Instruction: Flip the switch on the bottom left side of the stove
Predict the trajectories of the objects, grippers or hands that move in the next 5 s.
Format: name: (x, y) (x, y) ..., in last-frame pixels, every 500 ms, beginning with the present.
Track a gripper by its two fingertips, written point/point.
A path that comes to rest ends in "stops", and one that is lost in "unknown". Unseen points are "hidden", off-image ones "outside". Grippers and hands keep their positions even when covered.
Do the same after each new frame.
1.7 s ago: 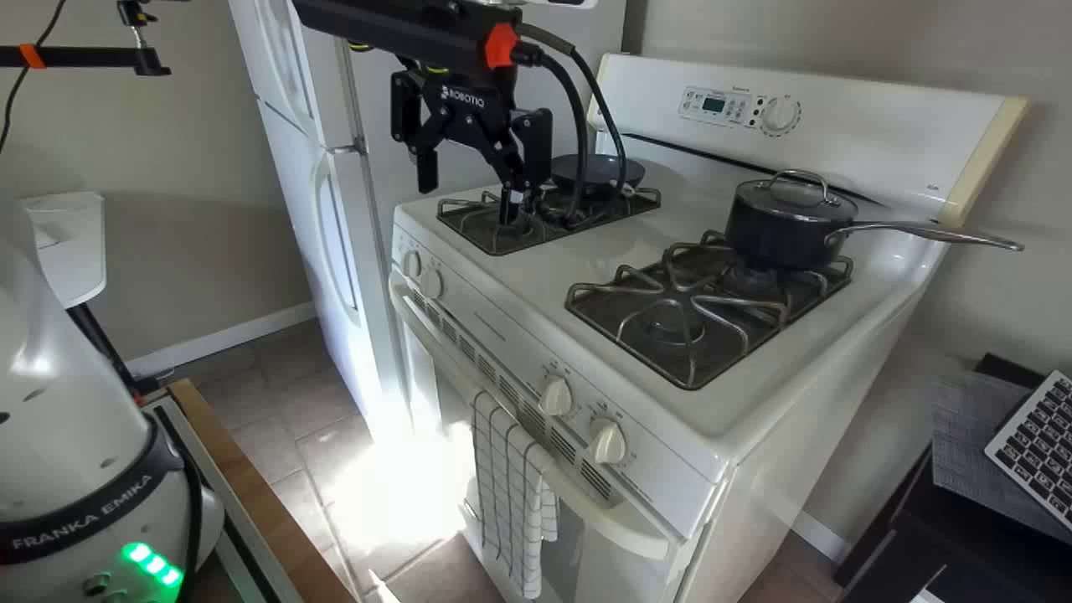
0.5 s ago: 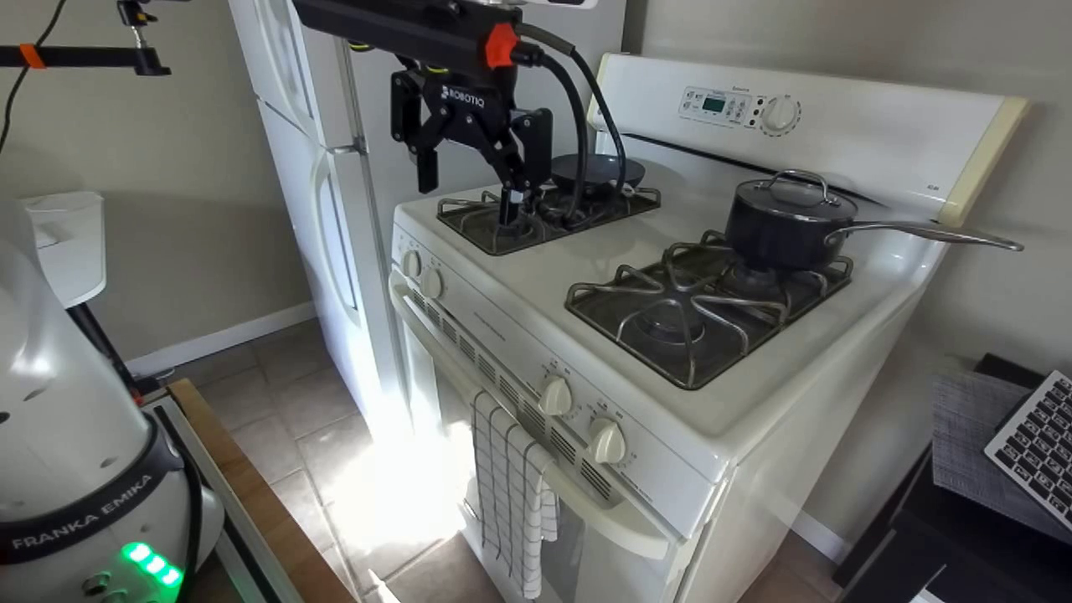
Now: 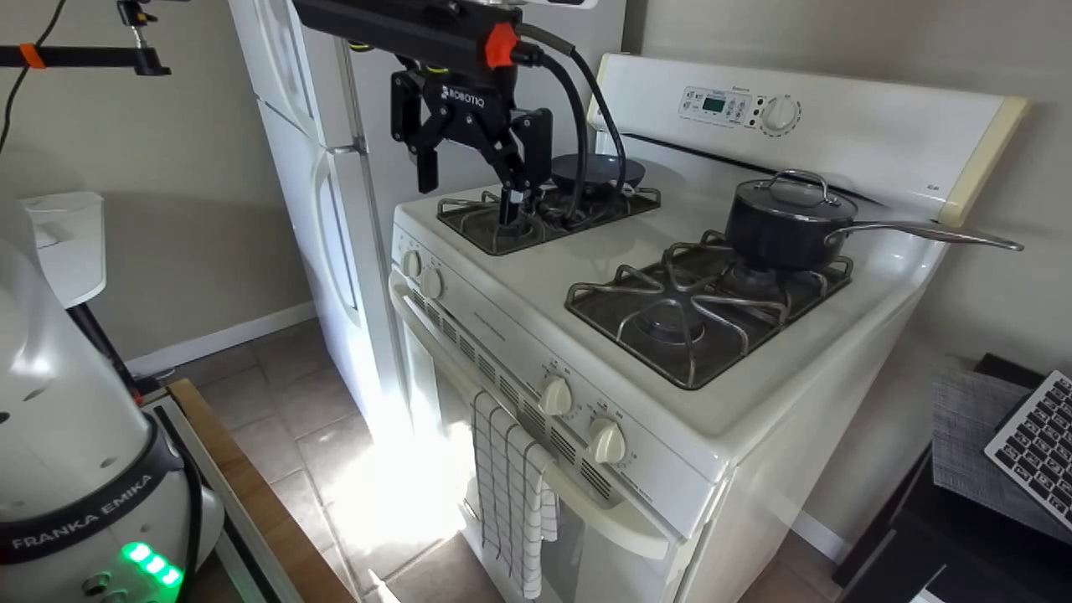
gripper: (505, 223)/(431, 194) (483, 233)/(411, 207) (473, 232)/(401, 207) (397, 237)/(337, 217) (365, 163)/(316, 150) (344, 159)/(297, 150) (343, 160)/(296, 150) (335, 164)/(300, 149) (347, 190)/(318, 176) (361, 213)/(331, 201) (366, 223)/(335, 212)

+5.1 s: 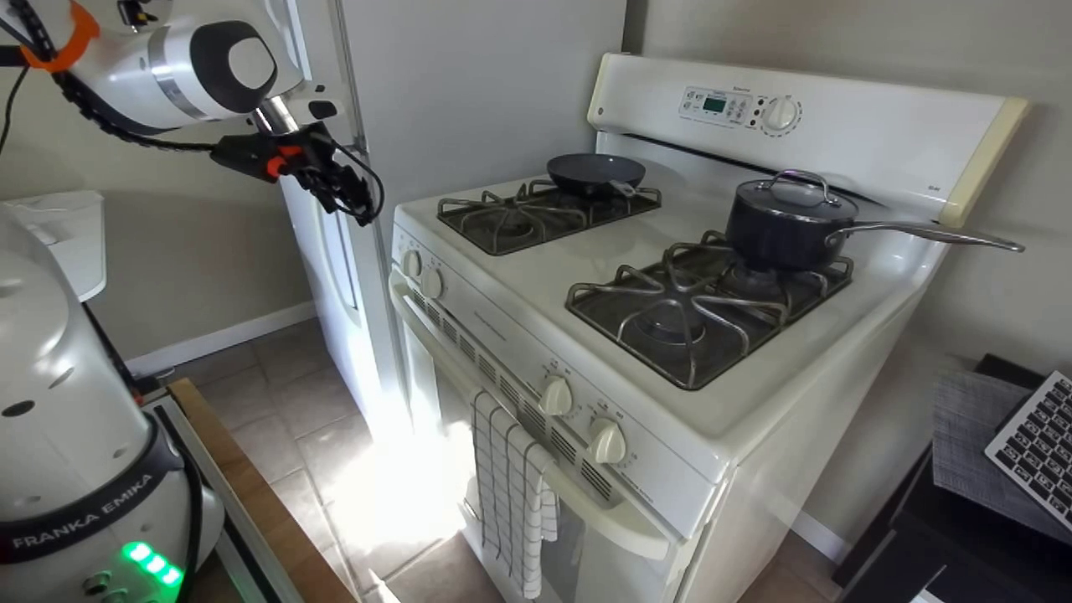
gripper: (366, 223)/(334, 212) (371, 233)/(340, 220) (380, 244)/(347, 232) (379, 254)/(360, 247) (368, 247)/(367, 247) (375, 241)/(375, 241) (375, 241)/(375, 241) (377, 244)/(377, 244) (387, 249)/(387, 249) stops

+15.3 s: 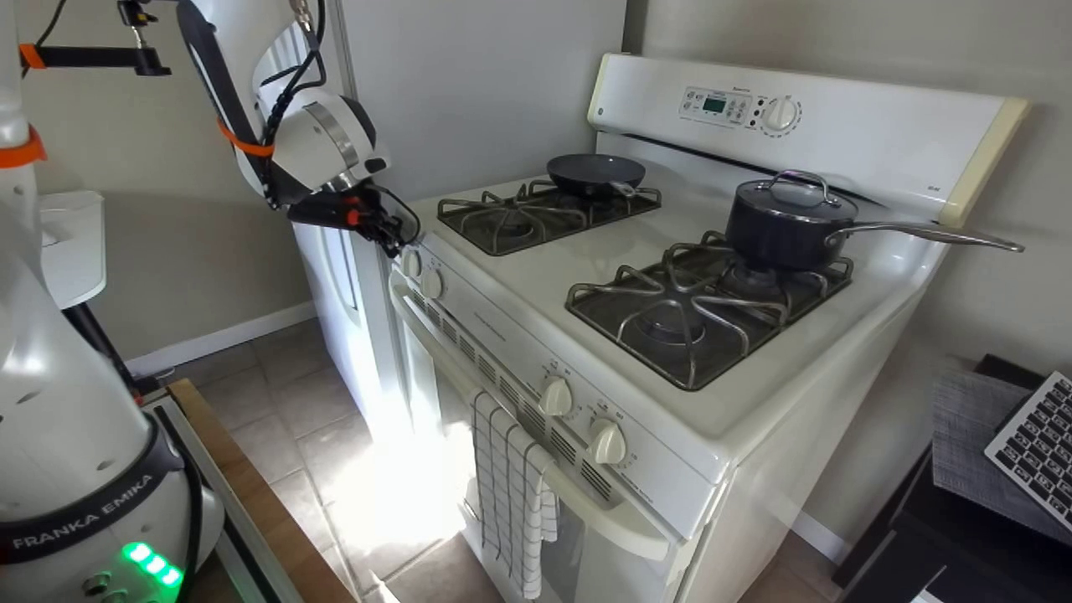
gripper: (395, 255)/(395, 255) (395, 253)/(395, 253) (395, 253)/(395, 253) (395, 253)/(395, 253) (396, 248)/(396, 248) (397, 240)/(397, 240) (400, 240)/(393, 240) (403, 247)/(398, 246) (402, 241)/(396, 240) (395, 227)/(389, 226) (391, 221)/(385, 219)

